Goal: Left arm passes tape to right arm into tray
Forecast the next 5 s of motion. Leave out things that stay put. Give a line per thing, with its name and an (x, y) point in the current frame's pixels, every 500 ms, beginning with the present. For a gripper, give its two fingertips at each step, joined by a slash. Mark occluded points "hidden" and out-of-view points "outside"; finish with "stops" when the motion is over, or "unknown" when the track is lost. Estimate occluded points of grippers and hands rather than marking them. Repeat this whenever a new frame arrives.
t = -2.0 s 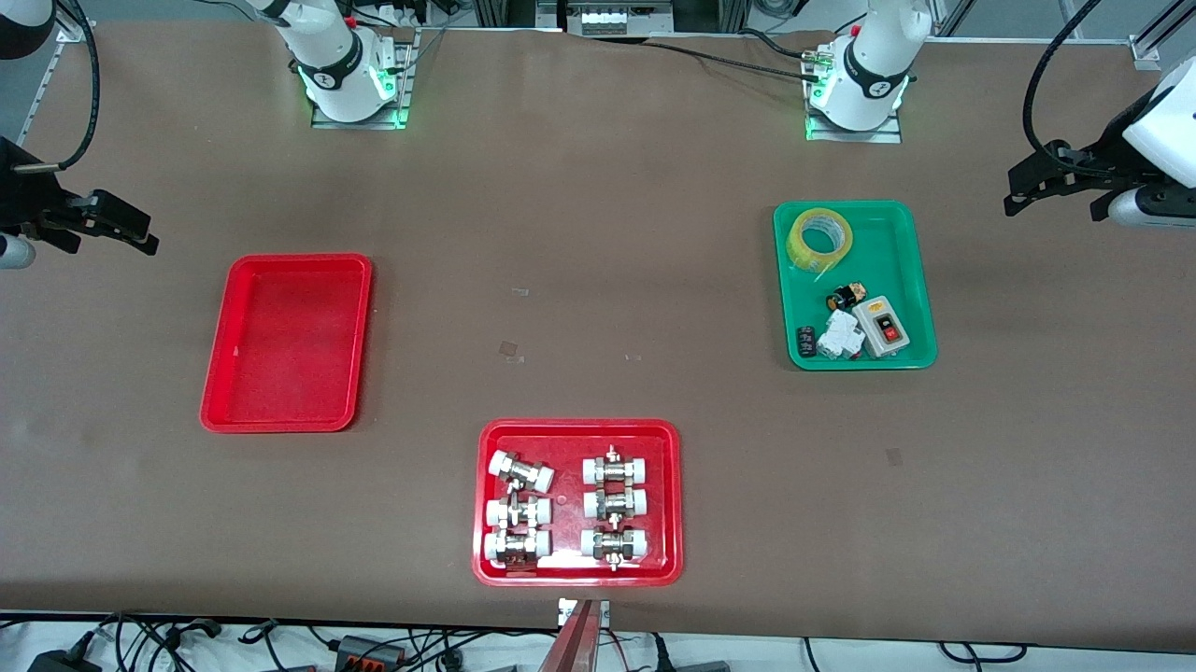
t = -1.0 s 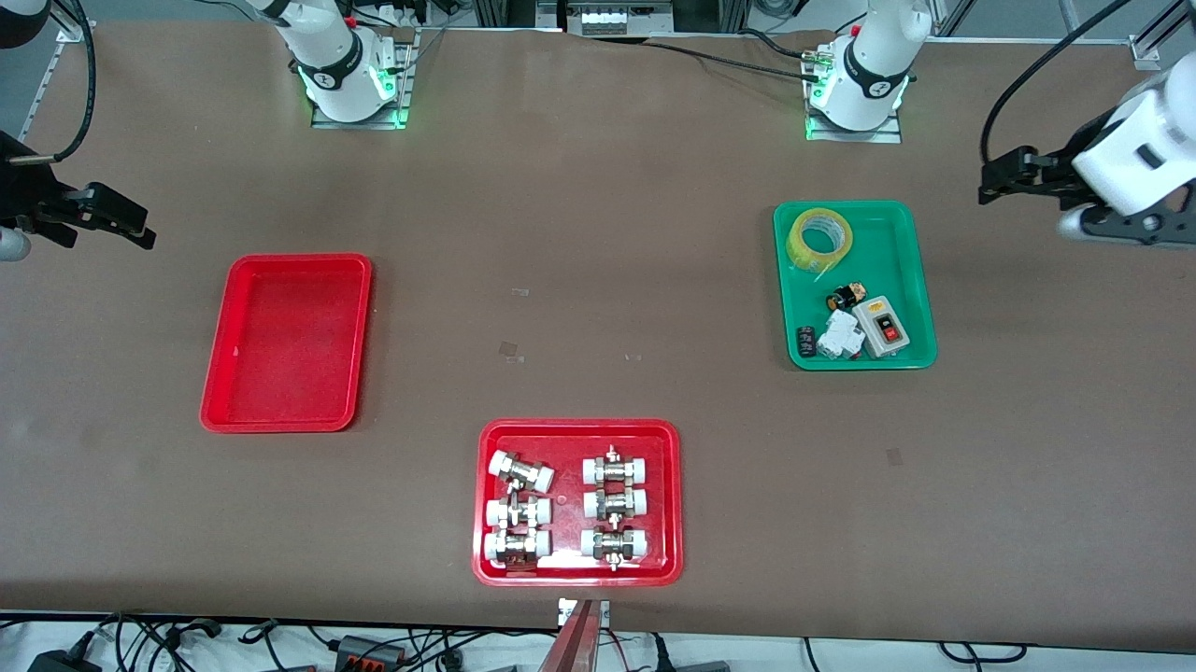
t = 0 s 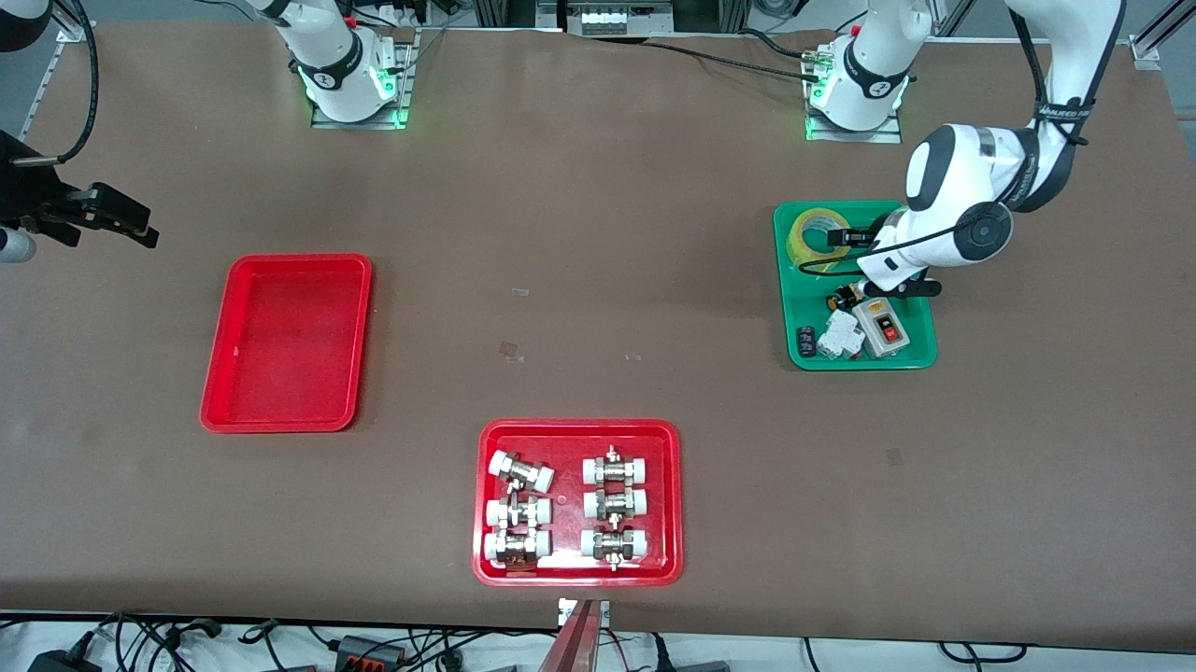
yellow tape roll: (819, 239) (819, 239) (819, 239) (819, 240) (751, 221) (670, 198) (602, 183) (578, 197) stops
robot's left gripper: (835, 240)/(883, 239) (828, 236)/(872, 235) (835, 234)/(848, 234) (837, 237)/(847, 236) (860, 256)/(871, 256) (738, 222)/(750, 224) (624, 184)/(636, 188) (603, 200)/(616, 203) stops
robot's right gripper: (78, 240)/(151, 241) (81, 239)/(153, 240) (82, 239)/(154, 240) (86, 240)/(157, 242) (88, 241)/(159, 242) (119, 241)/(189, 238) (253, 239)/(308, 223) (397, 222)/(441, 185) (489, 202)/(541, 169) (502, 207)/(555, 180) (527, 214)/(581, 187)

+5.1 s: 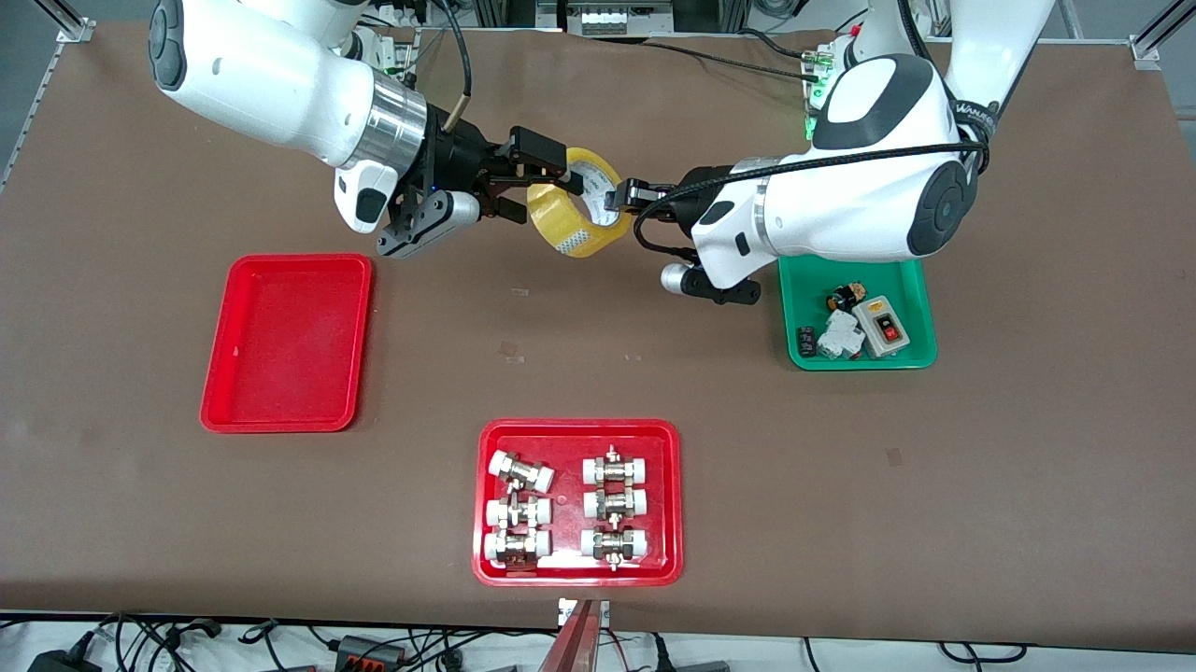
yellow tape roll: (579, 202) (579, 202) (580, 202) (555, 216) (451, 273) (347, 330) (283, 342) stops
robot's left gripper: (606, 201)/(618, 204) (606, 201)/(618, 205) (606, 201)/(619, 205) (605, 200)/(626, 206) (696, 194)/(749, 205) (839, 215)/(902, 234) (953, 245)/(1019, 264) (1021, 206)/(1101, 228) (977, 202)/(1054, 218) (976, 201)/(1055, 215) (986, 216)/(1066, 230)
robot's right gripper: (527, 216)/(580, 189) (527, 217)/(579, 191) (545, 213)/(576, 197) (545, 214)/(576, 199) (520, 241)/(549, 230) (328, 347)/(344, 353) (245, 340)/(251, 342) (267, 337)/(270, 335) (273, 337)/(277, 335) (269, 339)/(275, 335) (260, 344)/(277, 336)

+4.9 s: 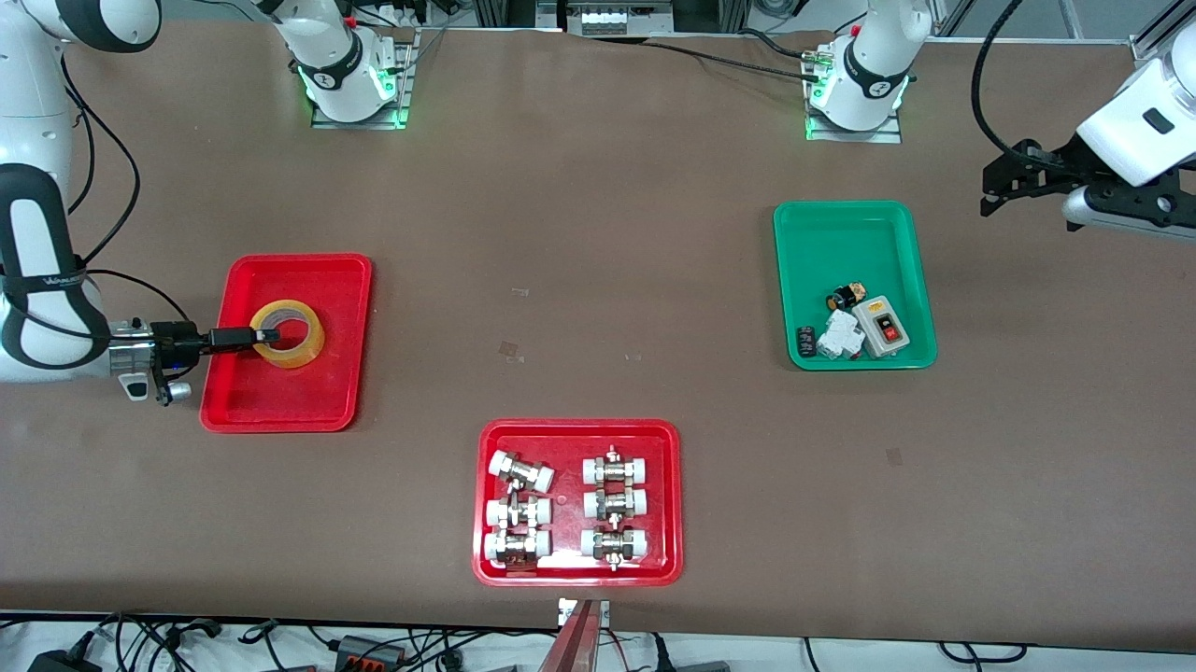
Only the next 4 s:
robot's right gripper: (264, 342)/(278, 335) (216, 346)/(244, 335) (138, 322)/(194, 317) (92, 312)/(160, 313) (63, 351)/(136, 352) (56, 303)/(131, 306) (65, 260)/(140, 263) (71, 240)/(145, 242) unknown

